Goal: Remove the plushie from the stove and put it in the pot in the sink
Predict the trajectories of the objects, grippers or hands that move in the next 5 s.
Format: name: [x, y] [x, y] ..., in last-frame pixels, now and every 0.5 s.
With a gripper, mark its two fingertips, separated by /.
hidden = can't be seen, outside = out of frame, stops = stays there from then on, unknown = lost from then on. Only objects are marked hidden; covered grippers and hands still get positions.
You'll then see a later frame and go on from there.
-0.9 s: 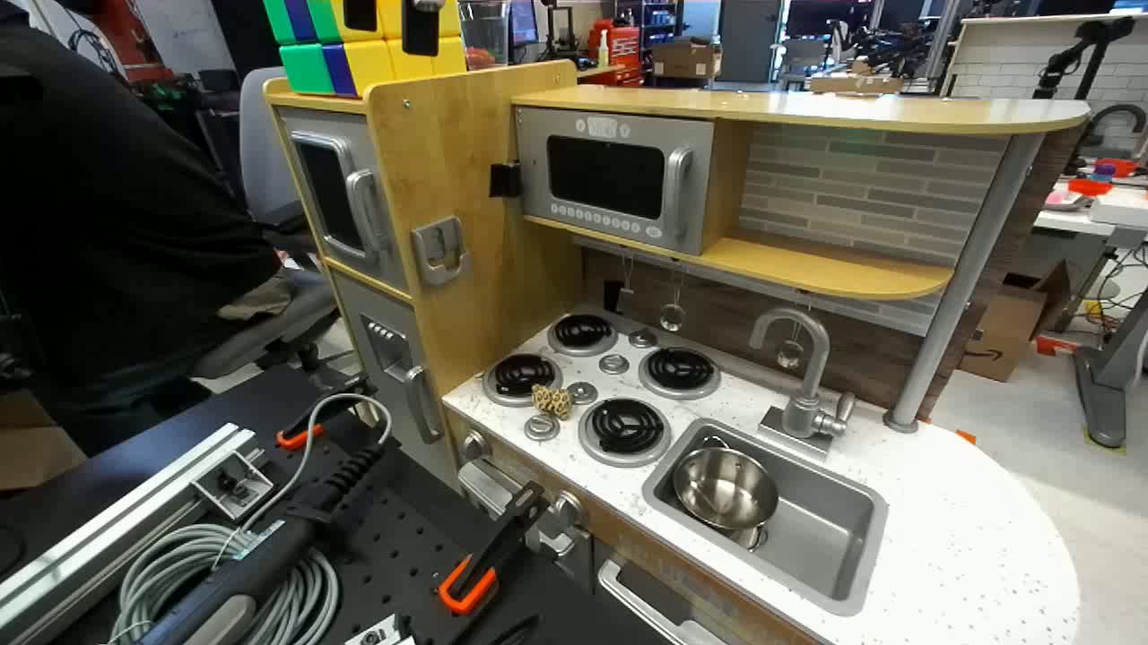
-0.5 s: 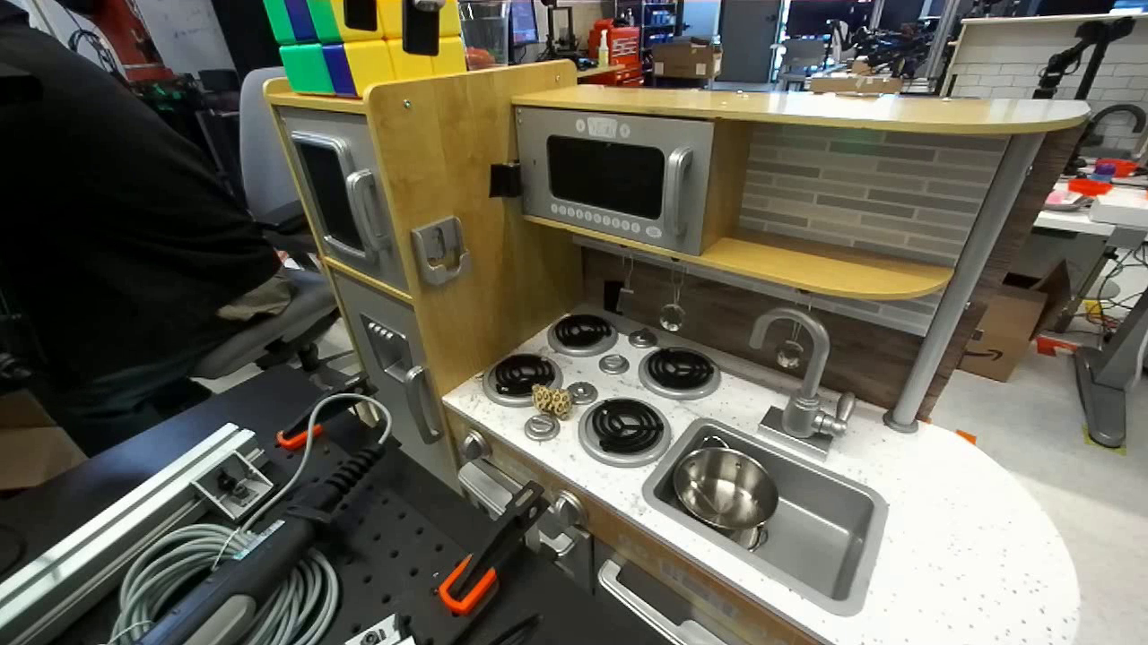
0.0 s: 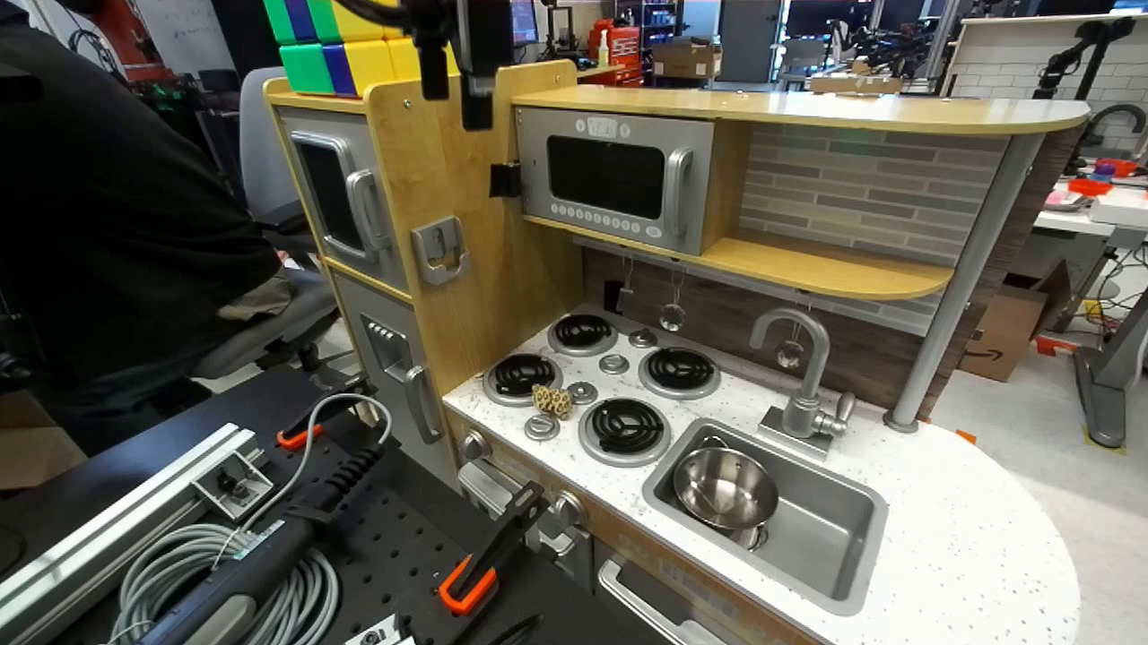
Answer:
small leopard-print plushie: [553, 401] [553, 401] [553, 401] [553, 401] [553, 401] [553, 401] [557, 400] [592, 394] [640, 401] [695, 444] [708, 465]
gripper: [467, 102]/[424, 77] [538, 275]/[510, 238] [557, 328]/[533, 290] [554, 348]/[532, 309] [540, 396]/[531, 359] [550, 414]/[549, 378] [551, 423]/[552, 392] [564, 417]/[565, 404] [641, 410]/[642, 404] [697, 460]/[700, 455] [692, 469]/[704, 446]

